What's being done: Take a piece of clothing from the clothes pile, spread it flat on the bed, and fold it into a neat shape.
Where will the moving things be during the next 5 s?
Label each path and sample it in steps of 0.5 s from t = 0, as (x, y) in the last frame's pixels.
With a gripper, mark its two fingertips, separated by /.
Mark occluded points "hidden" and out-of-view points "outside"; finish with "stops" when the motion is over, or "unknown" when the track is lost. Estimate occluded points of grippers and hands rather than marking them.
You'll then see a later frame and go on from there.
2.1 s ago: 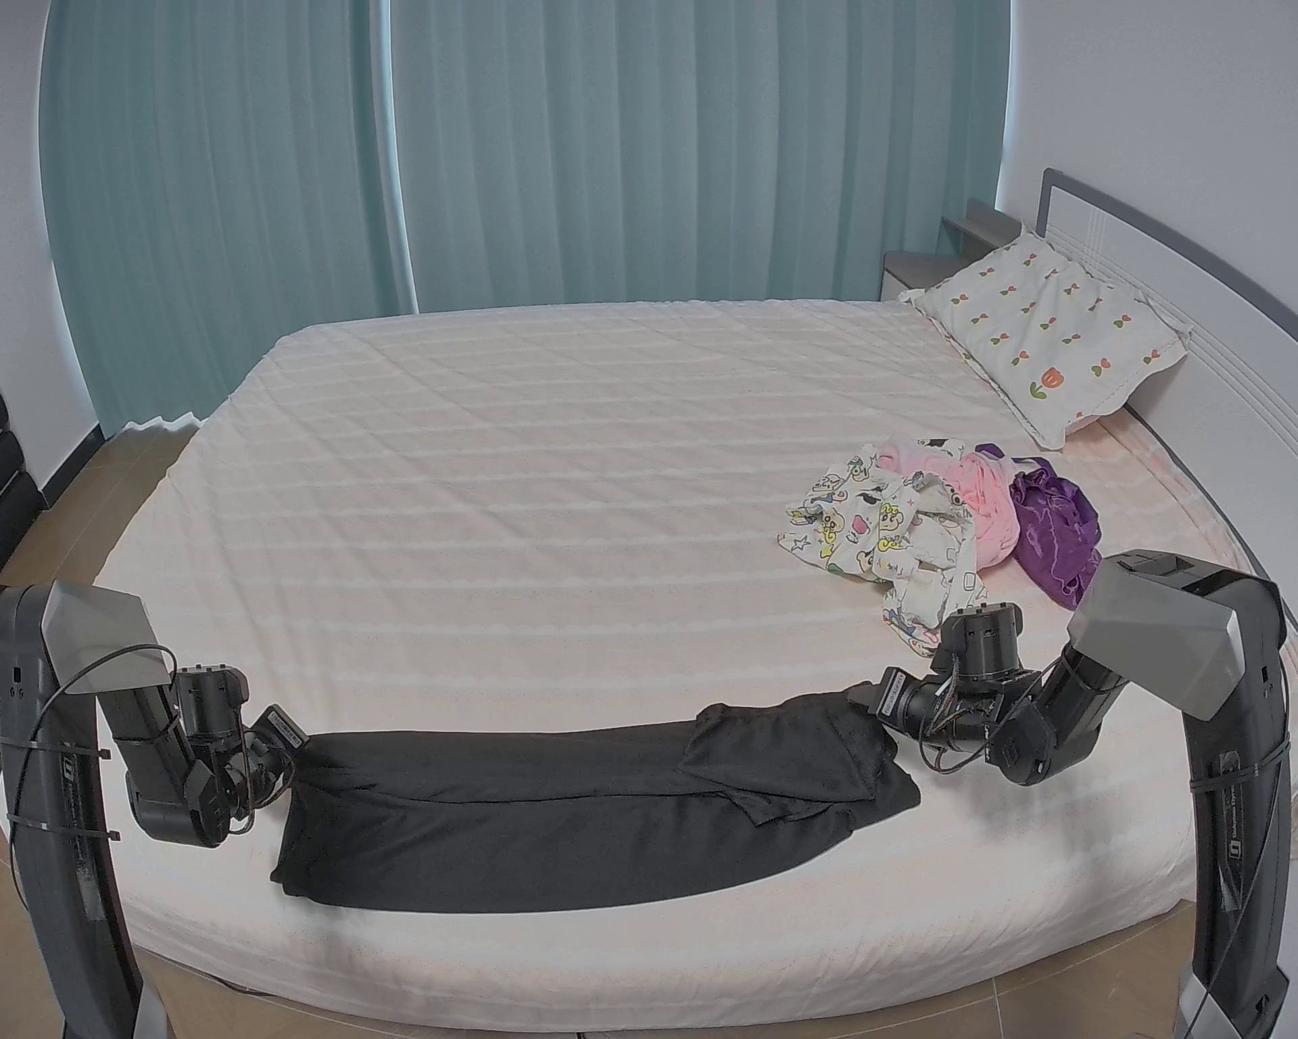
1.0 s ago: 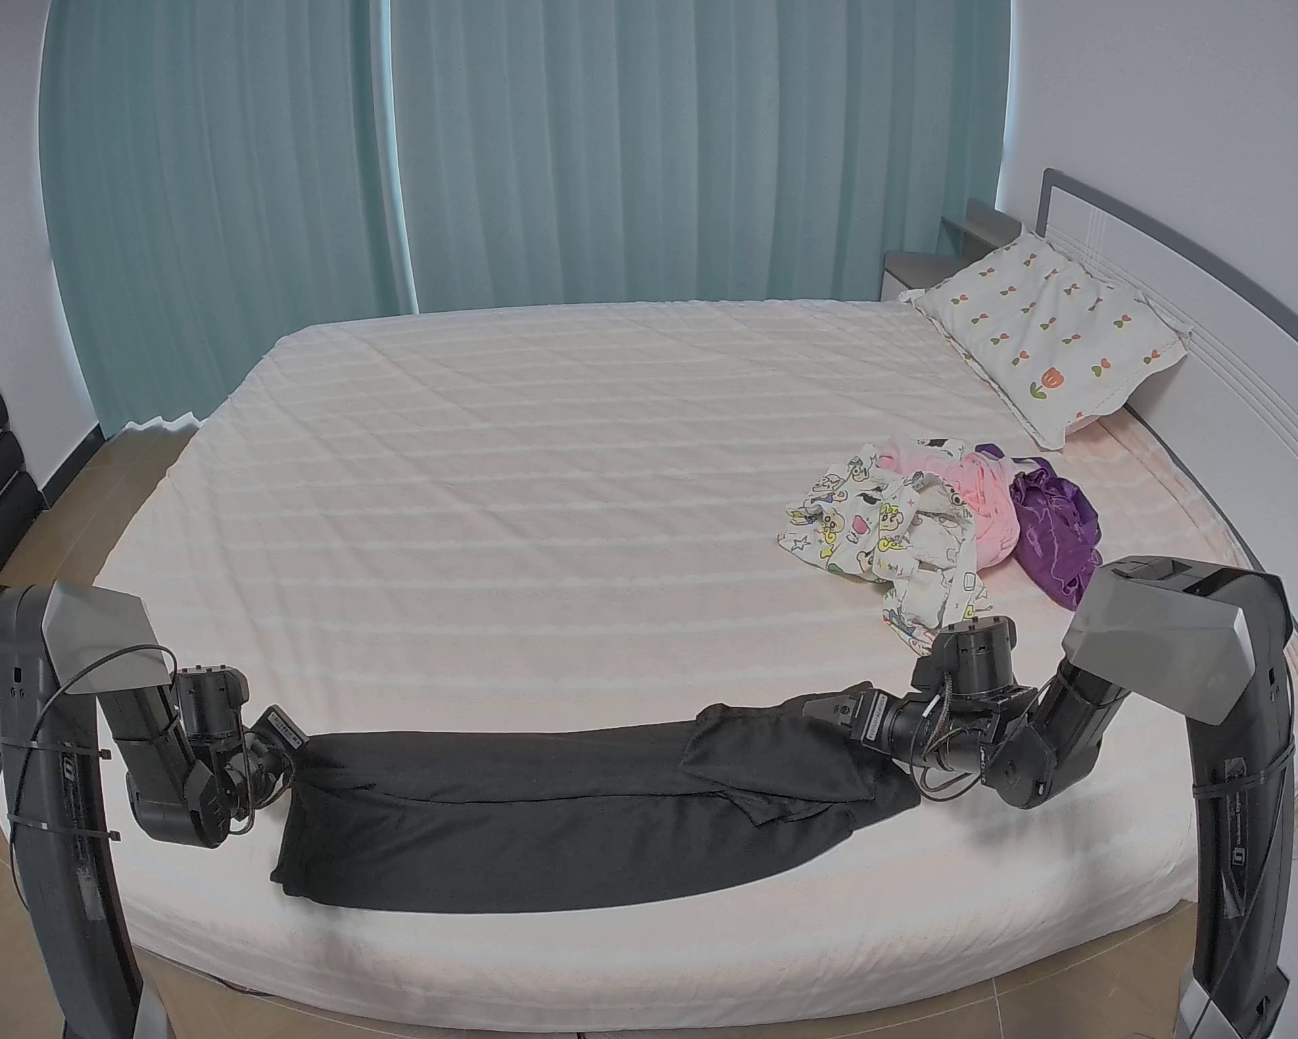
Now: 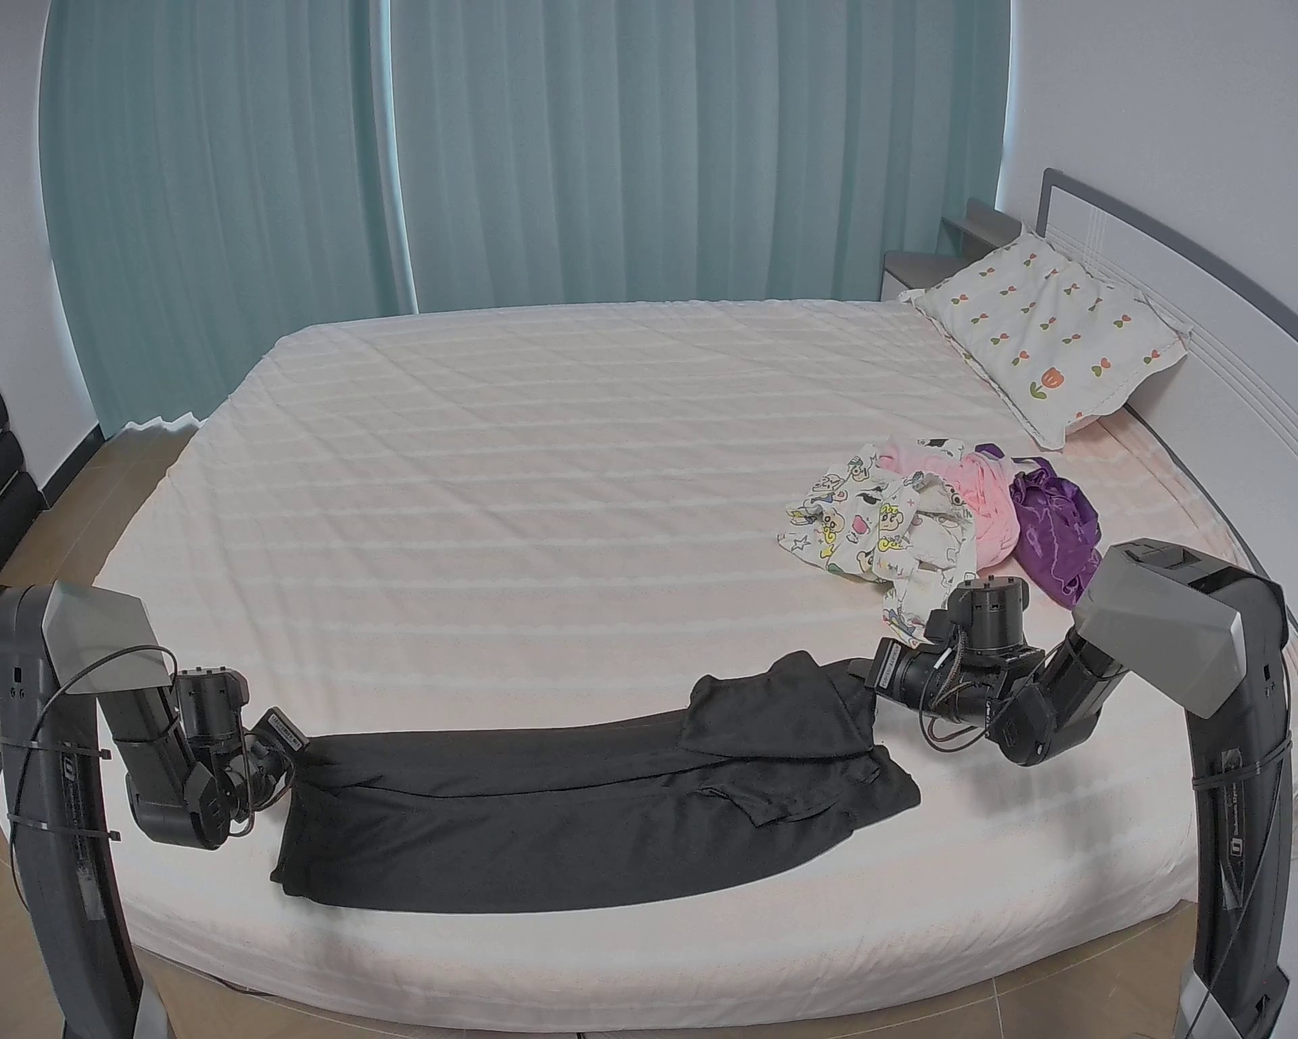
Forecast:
black T-shirt: (598, 800) (598, 800) (598, 800) (597, 791) (596, 772) stops
robot's left gripper: (286, 743)/(289, 740) (287, 747)/(289, 744) (254, 761)/(300, 707) (251, 786)/(302, 736) (273, 818)/(333, 781) (295, 799)/(355, 772) (311, 817)/(315, 816) (296, 836)/(300, 835) (262, 840)/(323, 806) (262, 830)/(310, 777) (258, 836)/(305, 782)
robot's right gripper: (855, 665)/(859, 666) (841, 665)/(853, 671) (839, 648)/(896, 680) (837, 695)/(898, 744) (836, 720)/(894, 774) (835, 723)/(894, 777) (834, 722)/(892, 777) (833, 724)/(891, 778) (793, 712)/(853, 769) (758, 714)/(824, 762) (758, 723)/(827, 767)

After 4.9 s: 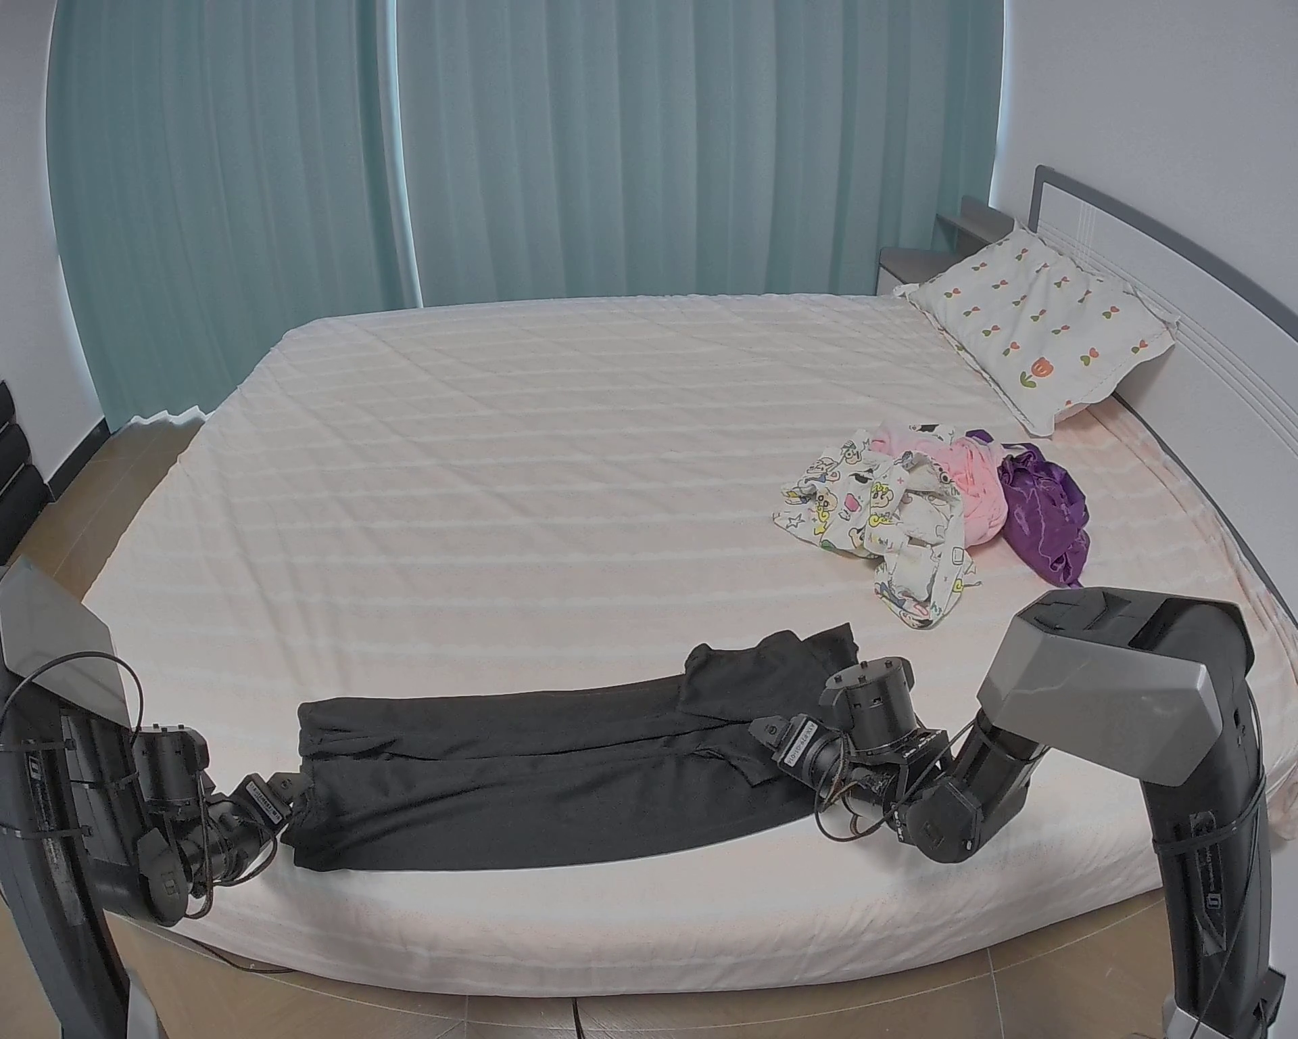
robot's left gripper: (259, 835)/(306, 782) (256, 835)/(303, 782) (254, 835)/(301, 781) (253, 835)/(300, 782) (253, 835)/(299, 781) (251, 836)/(297, 782) (251, 836)/(297, 782) (250, 831)/(297, 777) (264, 796)/(315, 745) (294, 787)/(347, 745) (316, 769)/(319, 766)
robot's right gripper: (759, 724)/(828, 767) (788, 736)/(799, 743) (794, 734)/(798, 736) (803, 731)/(807, 734) (806, 712)/(811, 714) (813, 698)/(817, 701) (818, 729)/(834, 735) (803, 727)/(888, 761) (800, 711)/(875, 740) (794, 710)/(866, 735) (783, 707)/(855, 729)

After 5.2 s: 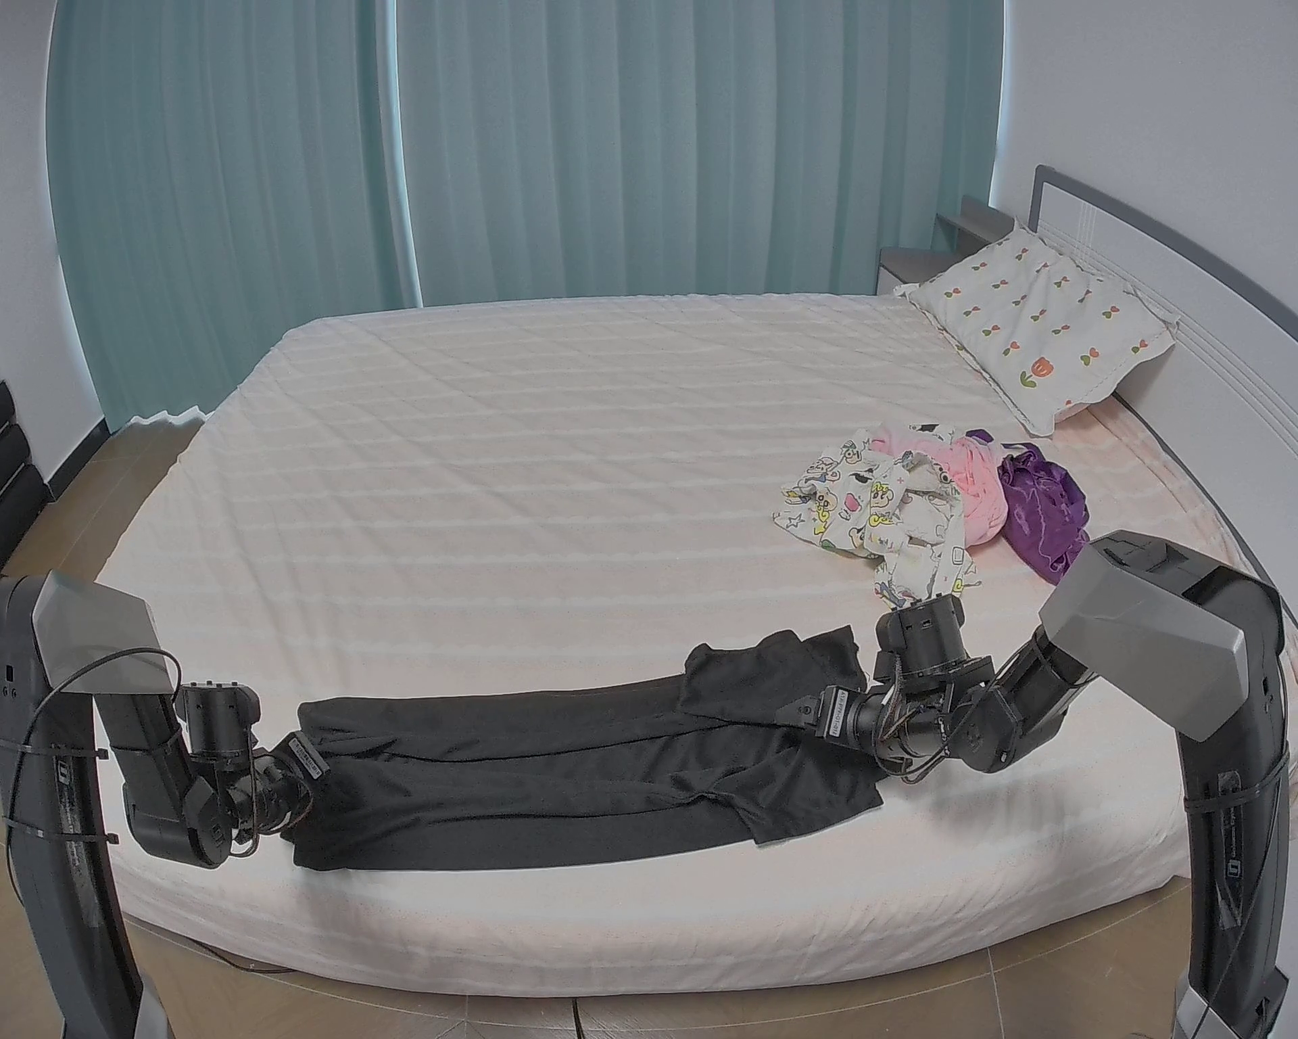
robot's left gripper: (312, 768)/(316, 765) (309, 768)/(312, 765) (304, 768)/(307, 765) (295, 769)/(298, 766) (280, 785)/(314, 751) (251, 773)/(298, 719) stops
robot's right gripper: (783, 714)/(855, 735) (814, 722)/(818, 723) (831, 688)/(835, 690) (835, 686)/(838, 688) (806, 678)/(860, 706) (838, 630)/(898, 673) (793, 604)/(849, 654) (789, 646)/(847, 692) (775, 637)/(841, 668) (792, 658)/(831, 673) (829, 683)/(832, 684)

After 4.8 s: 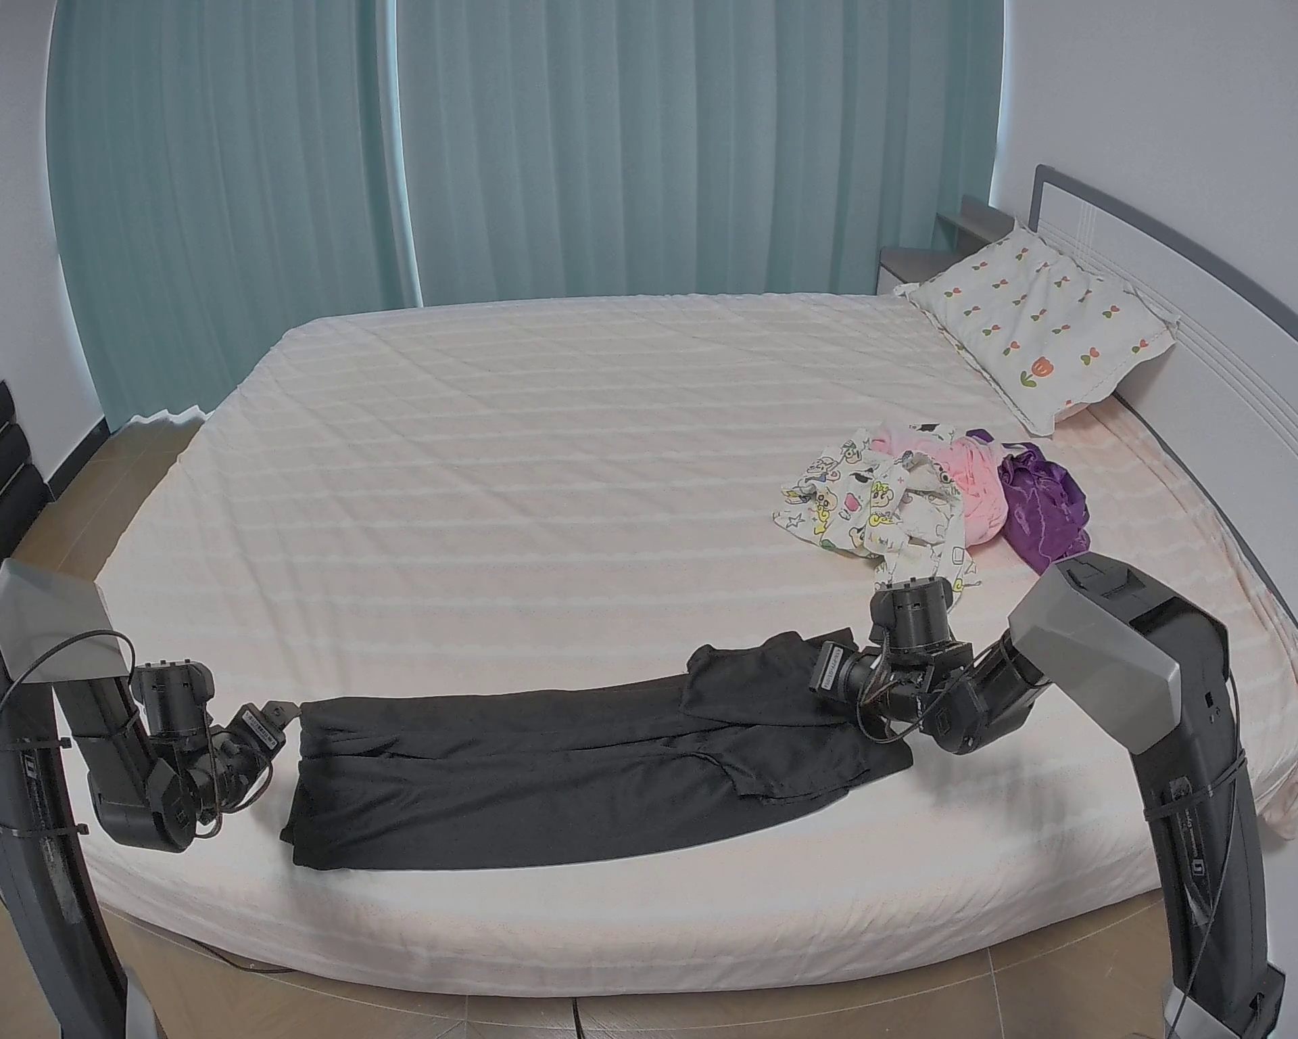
robot's left gripper: (250, 768)/(294, 711) (250, 769)/(294, 712) (257, 751)/(302, 695) (283, 726)/(331, 673) (301, 721)/(334, 692) (293, 694)/(296, 691) (282, 685)/(285, 683) (262, 715)/(310, 666) (280, 739)/(340, 713) (300, 751)/(365, 735) (334, 745)/(339, 744)
robot's right gripper: (820, 669)/(823, 670) (835, 680)/(844, 684) (827, 653)/(889, 691) (843, 664)/(899, 712) (847, 673)/(900, 724) (851, 678)/(902, 729) (851, 682)/(903, 733) stops

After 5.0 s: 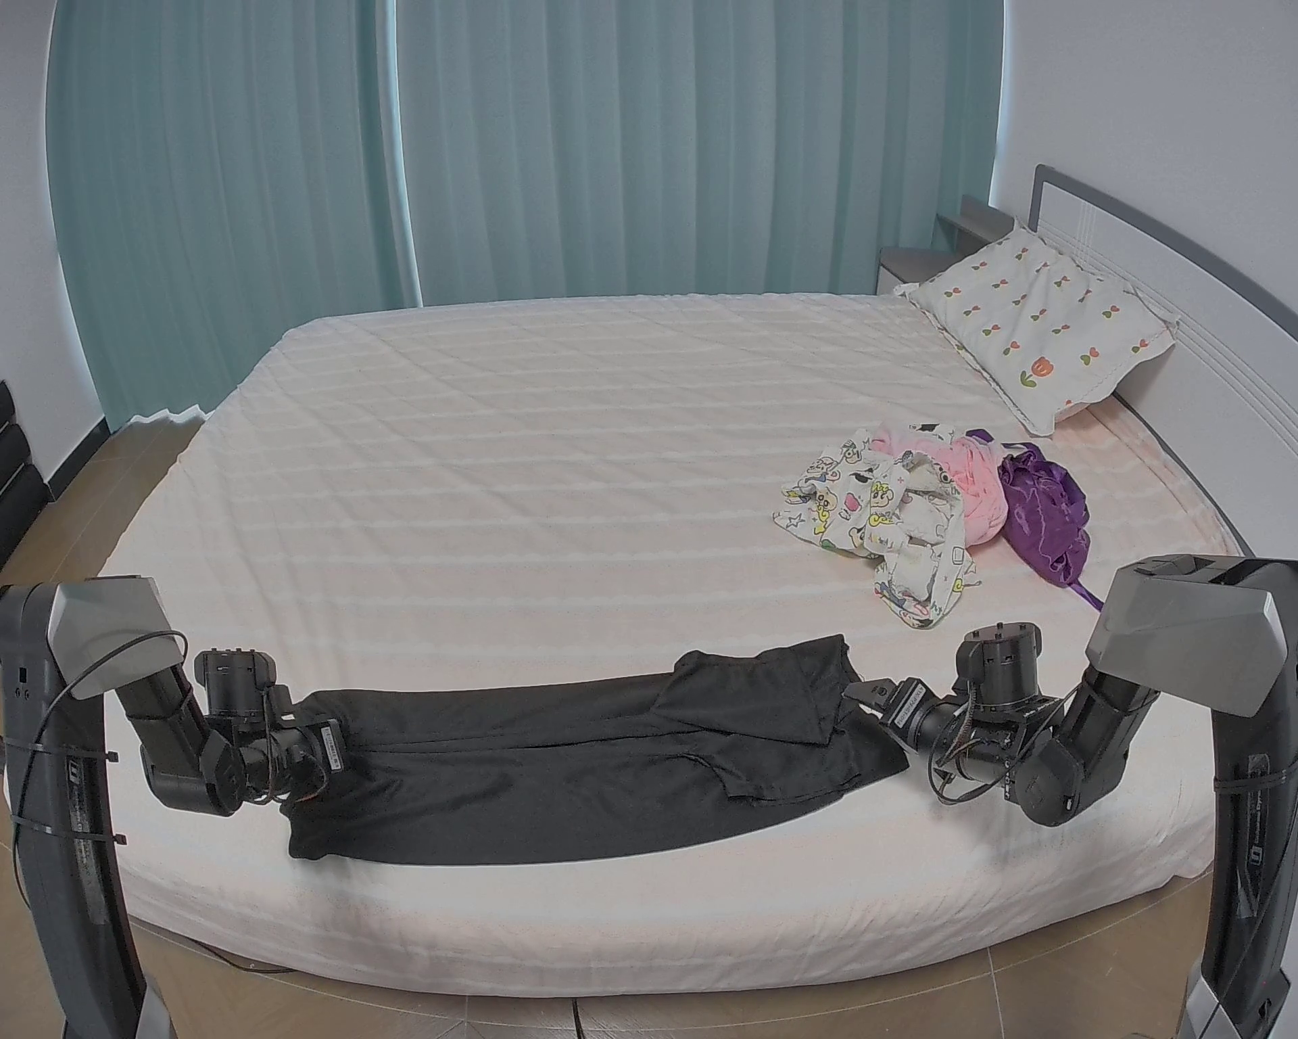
black T-shirt: (584, 761) (548, 761) (521, 761) (501, 758) (481, 755) (442, 749) (441, 755) (441, 755) (444, 746) (448, 736) (456, 722)
robot's left gripper: (334, 745)/(339, 744) (278, 715)/(283, 713) (251, 699)/(256, 697) (318, 696)/(324, 693) (380, 696)/(387, 693) (437, 689)/(444, 686) (496, 675)/(502, 672) (523, 700)/(556, 682) (519, 694)/(591, 630) (450, 730)/(512, 658) (410, 752)/(460, 675)

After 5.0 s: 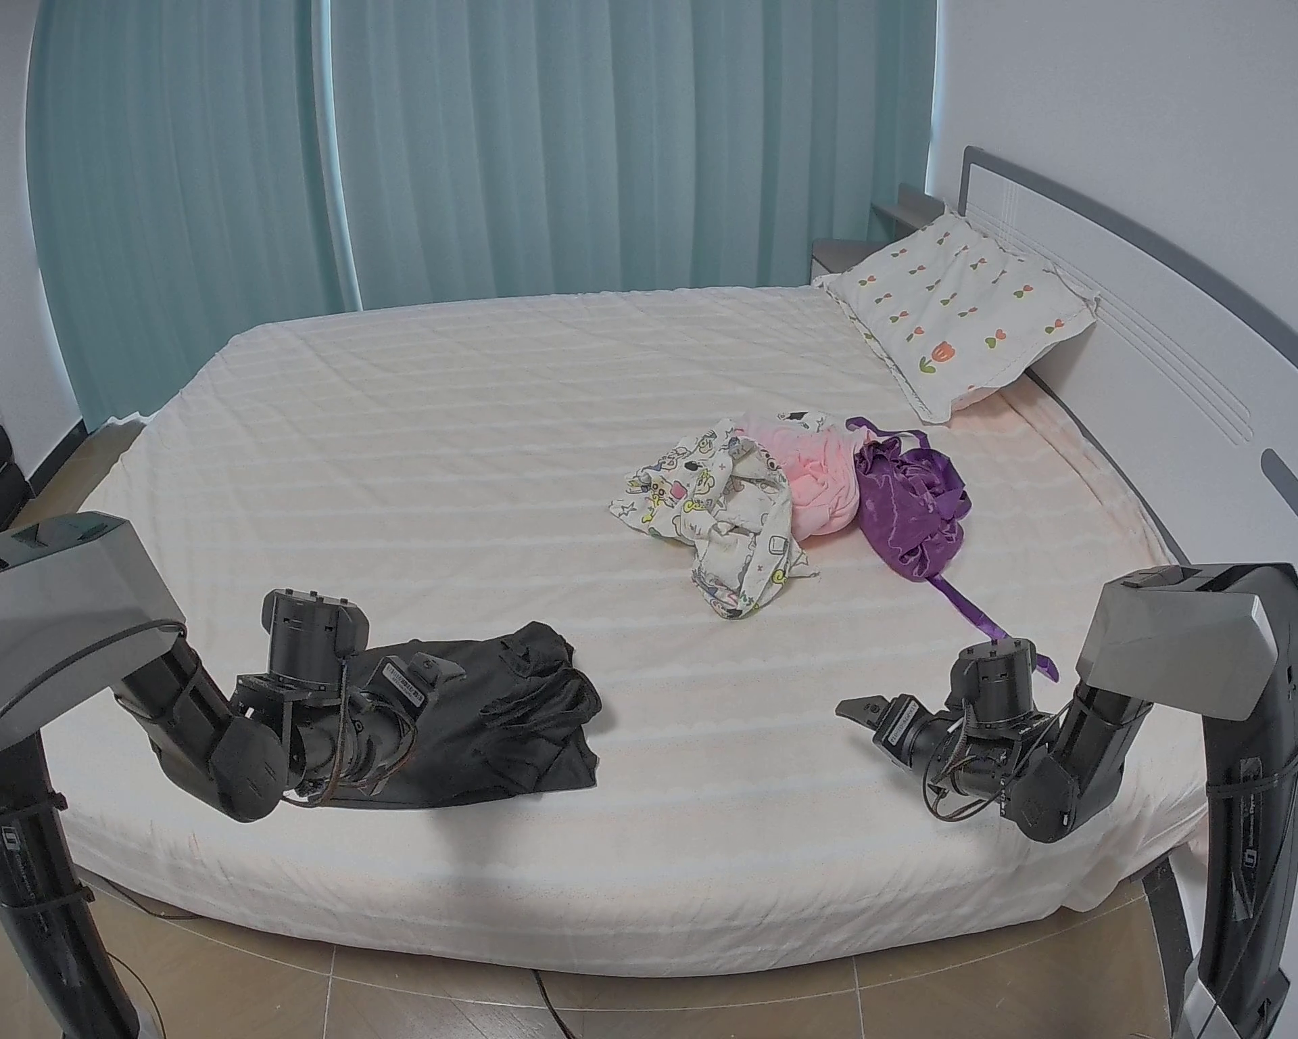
black T-shirt: (456, 722) (499, 724) (582, 729) (667, 733) (676, 772) (680, 789) stops
robot's left gripper: (410, 752)/(460, 675) (380, 748)/(422, 667) (356, 748)/(389, 664) (355, 755)/(388, 671) (358, 755)/(390, 671) (360, 756)/(392, 673) stops
robot's right gripper: (843, 706)/(896, 755) (838, 699)/(892, 747) (826, 695)/(882, 740) (803, 693)/(877, 718) (765, 670)/(849, 675) (727, 700)/(811, 691) (807, 679)/(885, 683) (808, 669)/(886, 684) (734, 729)/(821, 727) (756, 798)/(842, 776) (844, 797)/(927, 778)

